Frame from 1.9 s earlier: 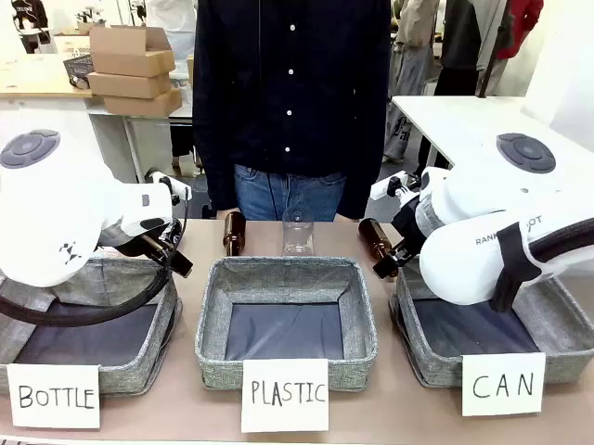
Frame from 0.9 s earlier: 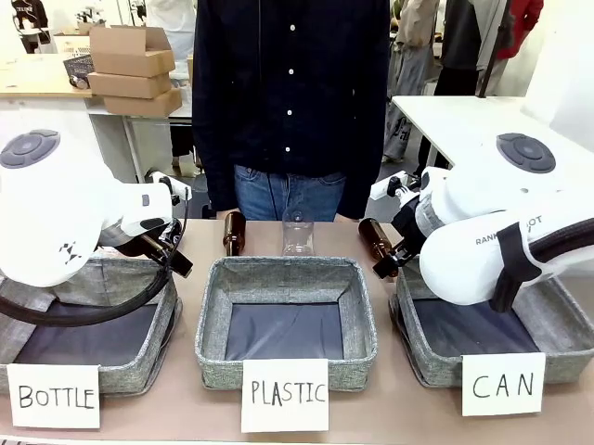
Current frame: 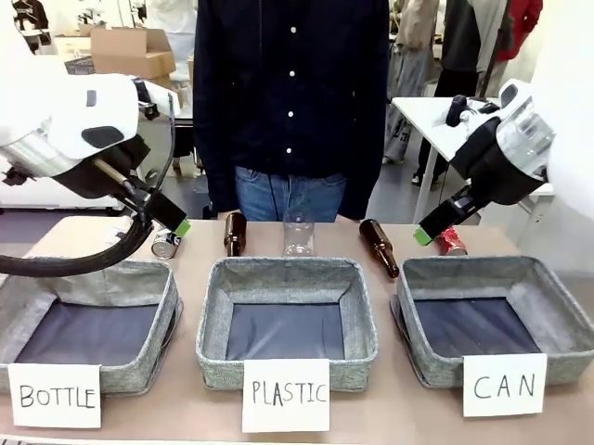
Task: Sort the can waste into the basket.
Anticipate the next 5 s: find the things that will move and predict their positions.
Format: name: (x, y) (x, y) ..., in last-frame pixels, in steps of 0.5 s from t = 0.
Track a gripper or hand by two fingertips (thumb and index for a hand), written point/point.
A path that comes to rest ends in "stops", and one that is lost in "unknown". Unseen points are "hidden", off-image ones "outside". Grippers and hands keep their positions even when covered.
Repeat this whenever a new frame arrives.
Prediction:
brown glass bottle: (234, 235) (234, 235) (234, 235) (234, 235) (257, 167) hidden hidden (102, 314) (96, 325) stops
hand on the left: (238, 228)/(228, 243) (238, 228)/(228, 243) (246, 204)/(237, 218) (252, 219)/(227, 227) (256, 148)/(265, 169) (254, 73)/(278, 92) (250, 12)/(268, 15) (140, 234)/(128, 251) (141, 251)/(120, 267) (221, 209)/(214, 221) (207, 227)/(200, 241)
hand on the right: (335, 230)/(343, 244) (335, 230)/(343, 244) (334, 229)/(342, 243) (335, 228)/(342, 242) (334, 228)/(342, 242) (334, 228)/(342, 242) (334, 229)/(342, 243) (334, 225)/(341, 237) (332, 223)/(338, 235) (315, 223)/(322, 235) (313, 219)/(323, 228)
robot's left gripper: (179, 229)/(140, 203) (124, 192)/(114, 196) outside/(24, 154) (3, 108)/(32, 160) outside/(26, 159) stops
robot's right gripper: (455, 216)/(419, 235) (487, 193)/(467, 177) (529, 181)/(538, 131) (531, 184)/(540, 133) (532, 186)/(541, 135) (506, 206)/(480, 175) (534, 223)/(488, 225) (530, 217)/(486, 220) (477, 228)/(442, 225) (463, 239)/(429, 237) (457, 243)/(430, 241)

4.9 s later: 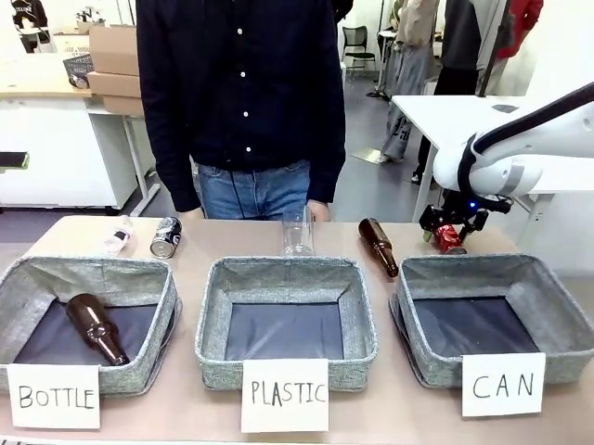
brown glass bottle: (97, 328) (97, 328) (97, 328) (97, 328) (97, 328) (97, 328) (97, 328) (97, 328) (91, 330) (78, 334) (70, 335)
brown glass bottle: (378, 246) (378, 246) (378, 246) hidden hidden hidden hidden hidden (127, 288) (123, 327) (114, 327)
red can: (448, 239) (448, 240) (454, 240) (483, 239) (512, 237) (531, 242) (510, 273) (490, 303) (477, 322) stops
hand on the left: (204, 227)/(197, 241) (220, 227)/(212, 241) (235, 223)/(227, 238) (242, 205)/(236, 221) (250, 186)/(246, 204) (248, 179)/(244, 197) (208, 214)/(191, 230) (169, 249)/(138, 263) (146, 290)/(110, 306) (172, 266)/(151, 283) (212, 200)/(206, 213)
hand on the right: (309, 221)/(316, 231) (331, 212)/(349, 217) (345, 191)/(371, 192) (327, 123)/(350, 123) (310, 55)/(328, 55) (299, 16)/(312, 16) (314, 95)/(325, 98) (330, 173)/(337, 179) (338, 220)/(344, 227) (335, 220)/(341, 228) (325, 222)/(332, 232)
robot's right gripper: (460, 242)/(427, 239) (447, 246)/(437, 246) (449, 246)/(435, 245) (454, 237)/(439, 237) (512, 223)/(496, 224) (523, 247)/(514, 252) (530, 239)/(515, 254) (530, 241)/(516, 255) (507, 220)/(499, 220) (502, 159)/(526, 115) (498, 167)/(516, 129)

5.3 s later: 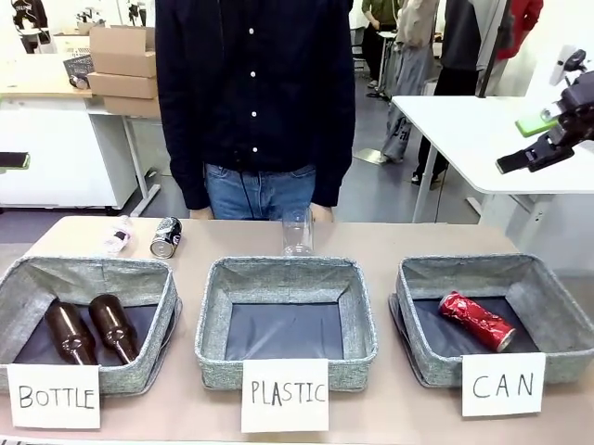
black can: (166, 238) (166, 238) (166, 238) (166, 238) (166, 238) (166, 238) (166, 238) (166, 238) (167, 238) (172, 235) (165, 221)
large clear plastic bottle: (298, 235) (298, 235) (298, 235) (298, 235) (291, 225) hidden hidden hidden (284, 328) (285, 323) (285, 323)
hand on the left: (214, 225)/(207, 239) (212, 226)/(205, 240) (220, 225)/(213, 239) (228, 225)/(220, 239) (231, 225)/(222, 239) (231, 226)/(223, 240) (230, 225)/(222, 239) (227, 224)/(218, 237) (223, 223)/(215, 237) (220, 227)/(211, 241) (214, 226)/(206, 240)
hand on the right: (312, 222)/(320, 233) (318, 219)/(324, 228) (310, 216)/(322, 227) (288, 207)/(314, 225) (273, 203)/(302, 214) (280, 81)/(299, 83) (280, 80)/(299, 87) (270, 212)/(295, 233) (277, 286)/(299, 310) (307, 188)/(306, 205) (326, 224)/(331, 235)
robot's left gripper: outside/(26, 158) (17, 116)/(33, 164) (127, 175)/(94, 191) (129, 179)/(95, 193) (129, 183)/(95, 196) (149, 186)/(114, 198) (175, 210)/(143, 219) (183, 236)/(150, 244) (179, 244)/(170, 246) (179, 242)/(174, 243) (179, 230)/(165, 233)

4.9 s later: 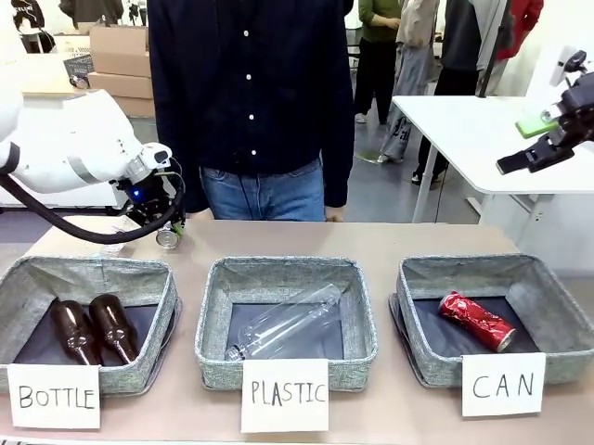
red can: (477, 322) (477, 322) (477, 322) (477, 322) (477, 322) (477, 322) (477, 322) (477, 322) (480, 318) (487, 309) (487, 309)
black can: (170, 228) (146, 192) (91, 238) (106, 218) (286, 253) (424, 285) (472, 280) (473, 265) (475, 292) (467, 337) (467, 337)
small plastic bottle with pink label: (114, 240) (114, 240) (114, 240) (114, 240) (114, 240) (214, 174) (284, 30) hidden hidden hidden hidden
hand on the left: (214, 226)/(206, 240) (212, 227)/(203, 241) (214, 227)/(206, 241) (229, 226)/(220, 240) (150, 232)/(119, 234) (213, 167)/(209, 176) (260, 3)/(282, 11) (255, 0)/(274, 0) stops
robot's left gripper: (180, 234)/(167, 236) (162, 198)/(149, 204) (95, 246)/(91, 251) (115, 225)/(109, 231) (270, 264)/(267, 254) (460, 315)/(458, 298) (464, 307)/(461, 291) (468, 283)/(463, 267) (481, 288)/(470, 262) (476, 287)/(457, 252) (366, 247)/(340, 231)
robot's right gripper: (501, 168)/(518, 130) (501, 168)/(519, 130) (501, 168)/(519, 130) (508, 157)/(526, 120) outside outside outside outside outside outside outside

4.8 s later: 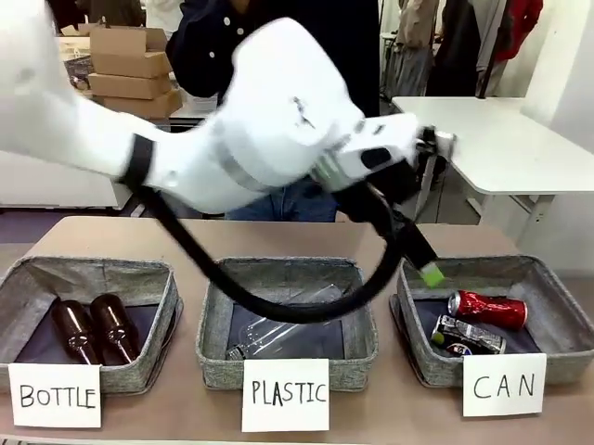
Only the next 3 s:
small plastic bottle with pink label: hidden hidden hidden (232, 312) (228, 324) (233, 325) (233, 325)
hand on the left: (255, 0)/(274, 0) (255, 0)/(273, 0) (257, 0)/(276, 0) (257, 233)/(234, 248) (246, 229)/(225, 244) (221, 222)/(213, 235) (206, 229)/(199, 243)
hand on the right: (336, 228)/(343, 240) (336, 229)/(343, 241) (337, 228)/(344, 240) (342, 223)/(347, 233) (339, 223)/(345, 234) (321, 223)/(328, 235) (318, 221)/(325, 230)
robot's left gripper: (428, 278)/(403, 252) (253, 202)/(235, 206) (72, 66)/(102, 117) (88, 78)/(113, 126) (85, 75)/(110, 123) stops
robot's right gripper: outside (520, 190)/(579, 141) (465, 155)/(482, 102) (465, 150)/(483, 97) stops

